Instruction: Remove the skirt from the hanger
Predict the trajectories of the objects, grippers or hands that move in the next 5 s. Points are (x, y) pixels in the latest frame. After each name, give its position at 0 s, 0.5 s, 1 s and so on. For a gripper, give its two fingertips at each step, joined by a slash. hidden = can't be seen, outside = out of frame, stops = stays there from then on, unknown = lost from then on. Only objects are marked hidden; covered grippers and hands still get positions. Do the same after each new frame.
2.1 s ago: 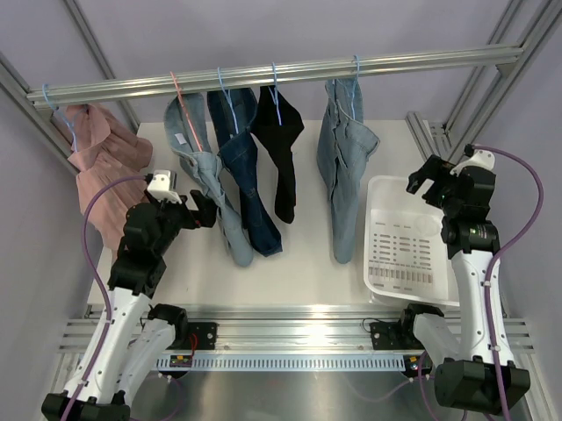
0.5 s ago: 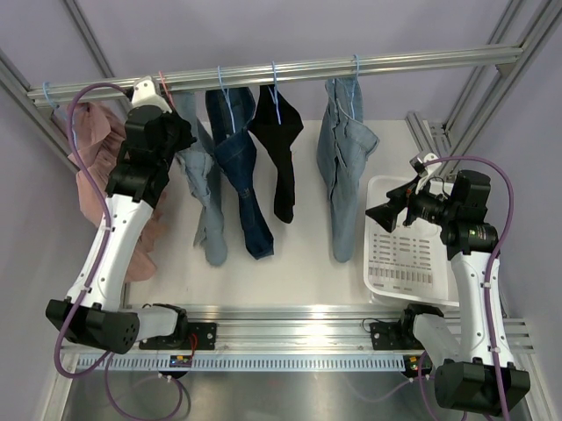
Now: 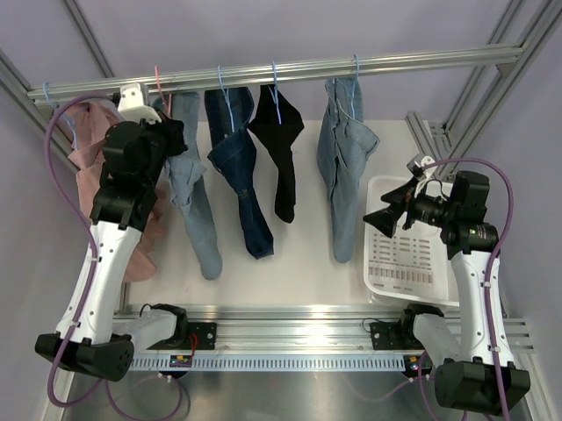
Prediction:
light blue denim skirt: (190, 180) (191, 187) (192, 229) (198, 258) (203, 268) (207, 272) (210, 276) (218, 264) (231, 243) (234, 236) (236, 234)
pink wire hanger: (174, 127) (174, 131) (177, 172) (184, 204) (191, 218) (198, 222) (202, 227) (202, 225) (208, 217) (213, 209) (219, 203)
dark blue denim skirt: (238, 168) (240, 168) (240, 168) (242, 168) (245, 169) (248, 169) (250, 169) (249, 168) (250, 167) stops
robot's left gripper: (180, 122)/(181, 122) (177, 137)/(178, 137) (183, 191)/(183, 191) (193, 217)/(194, 218) (206, 231)/(206, 231) (213, 238)/(213, 238) (213, 238)/(213, 239) (209, 253)/(209, 253) (217, 243)/(217, 243) (224, 234)/(224, 234) (230, 237)/(230, 237)
robot's right gripper: (364, 217)/(381, 197) (346, 224)/(352, 195) (285, 216)/(288, 184) (271, 220)/(270, 187) (265, 225)/(260, 189) (227, 210)/(236, 176) (234, 174)/(236, 170) (246, 157)/(246, 157) (250, 135)/(250, 135) (248, 127)/(249, 126) (238, 125)/(242, 121)

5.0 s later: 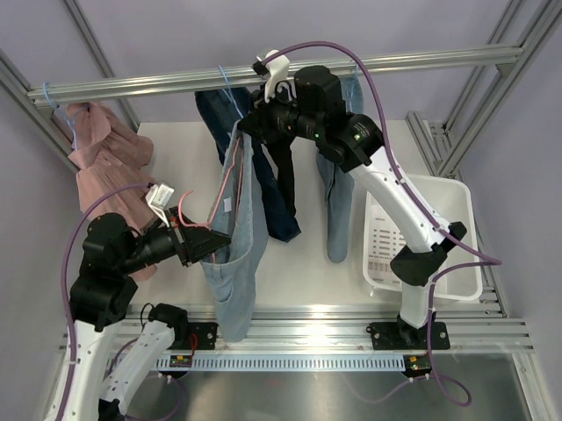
light blue denim skirt: (236, 233) (238, 235) (247, 250) (265, 267) (274, 272) (273, 278) stops
pink wire hanger: (220, 203) (217, 199) (202, 196) (195, 195) (198, 218) (213, 201) (210, 172) (205, 147) (200, 126) stops
robot's left gripper: (230, 237)/(231, 237) (229, 235)/(230, 235) (212, 211)/(213, 211) (197, 202)/(198, 202) (209, 217)/(210, 217) (227, 193)/(228, 193) (221, 152)/(221, 151) (211, 130)/(211, 130) (206, 111)/(207, 111) (202, 104)/(203, 103) (199, 105)/(203, 101)
robot's right gripper: (238, 124)/(242, 121) (248, 116)/(248, 116) (246, 176)/(246, 176) (262, 180)/(262, 180) (283, 231)/(282, 231) (301, 250)/(297, 227) (322, 260)/(319, 234) stops

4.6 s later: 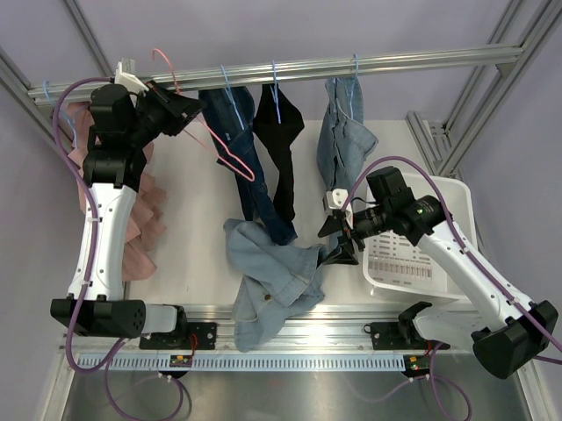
light blue denim skirt: (271, 279) (271, 279) (271, 279) (271, 279) (271, 279) (271, 279) (271, 279) (271, 279) (273, 282) (284, 292) (290, 282)
pink wire hanger: (199, 122) (199, 124) (190, 134) (183, 138) (183, 133) (180, 135) (181, 138) stops
robot's left gripper: (201, 104)/(203, 102) (198, 107)/(204, 100) (189, 118)/(201, 102) (176, 129)/(195, 111) (127, 150)/(158, 133) (211, 160)/(242, 171) (249, 260)/(282, 265) (255, 274)/(274, 264) (288, 260)/(288, 260) (306, 259)/(306, 259) (315, 238)/(316, 240)
robot's right gripper: (322, 262)/(318, 236) (323, 262)/(318, 236) (324, 263)/(319, 237) (326, 263)/(321, 237) (328, 265)/(323, 239) (340, 249)/(339, 223) (346, 245)/(348, 221) (346, 249)/(348, 225) (325, 283)/(312, 253) (302, 273)/(291, 238) (297, 269)/(296, 267)

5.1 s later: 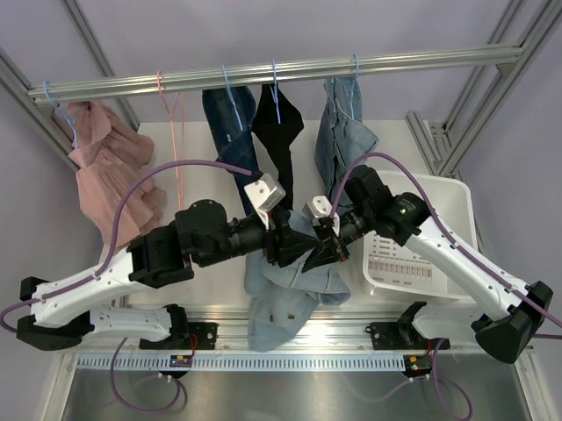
light blue denim skirt: (291, 277) (334, 223) (397, 173) (398, 206) (388, 235) (391, 239) (391, 240) (391, 240) (402, 242) (408, 245) (408, 246)
robot's left gripper: (307, 222)/(319, 239) (214, 182)/(246, 198) (234, 195)/(269, 210) (226, 181)/(264, 191) (220, 164)/(258, 169) (212, 147)/(249, 147) (212, 136)/(248, 134) (219, 147)/(253, 145) (216, 147)/(249, 144) (216, 134)/(248, 128) (224, 112)/(241, 106)
robot's right gripper: (299, 267)/(299, 267) (343, 210)/(343, 210) (419, 145)/(419, 144) (432, 196)/(432, 196) (408, 234)/(418, 229) (418, 231)/(445, 221) (397, 232)/(411, 203) (384, 252)/(391, 234) (414, 223)/(414, 223) (420, 241)/(440, 231) (405, 218)/(426, 193)

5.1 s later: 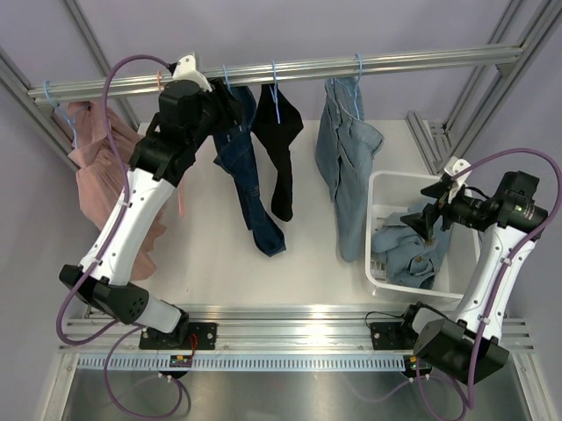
dark blue denim skirt: (242, 167) (242, 164) (236, 152) (226, 168) (226, 197) (225, 237) (222, 244) (227, 240) (240, 228) (241, 232) (242, 245)
blue wire hanger: (234, 114) (232, 112) (225, 108) (217, 115) (219, 141) (218, 192) (216, 203) (221, 205) (235, 203) (240, 206) (246, 213)
robot's left gripper: (226, 110)/(242, 105) (237, 103)/(240, 102) (227, 103)/(228, 103) (216, 107)/(216, 107) (216, 145)/(216, 145) (216, 195)/(216, 195) (212, 208)/(212, 208) (212, 211)/(213, 211) (225, 223)/(225, 223) stops
robot's right gripper: (401, 217)/(420, 191) (394, 219)/(409, 193) (394, 219)/(409, 193) (391, 219)/(406, 191) (352, 235)/(360, 204) (267, 191)/(285, 164) (234, 181)/(258, 160) (252, 174)/(254, 172) (279, 142)/(279, 142) (283, 153)/(283, 153) (294, 178)/(295, 176)

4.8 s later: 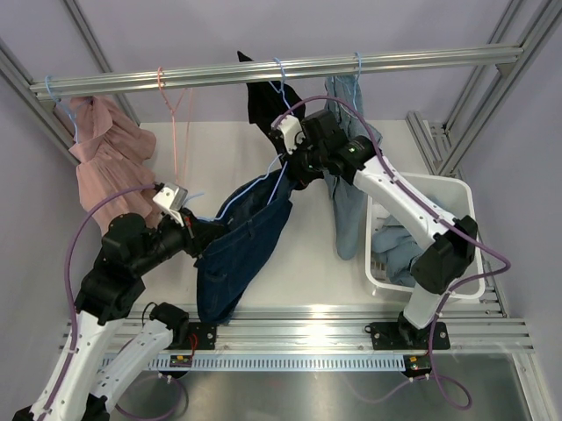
dark blue denim skirt: (241, 243) (242, 249) (244, 257) stops
blue wire hanger: (245, 212) (249, 214) (250, 218) (258, 213) (255, 196) (242, 174) (204, 187) (210, 188) (217, 144) (219, 126) (219, 130)
robot's left gripper: (223, 225)/(224, 225) (225, 224)/(225, 224) (231, 223)/(231, 223) (239, 217)/(240, 218) (240, 206)/(240, 206) (228, 176)/(228, 176) (180, 190)/(180, 190) (200, 198)/(200, 199) (214, 132)/(214, 132) (215, 101)/(215, 101) (213, 102)/(227, 101)
robot's right gripper: (289, 177)/(289, 177) (301, 178)/(315, 159) (313, 179)/(329, 153) (329, 177)/(347, 151) (356, 168)/(378, 143) (355, 213)/(366, 180) (347, 241)/(352, 212) (346, 244)/(351, 215) (347, 247)/(352, 216) stops

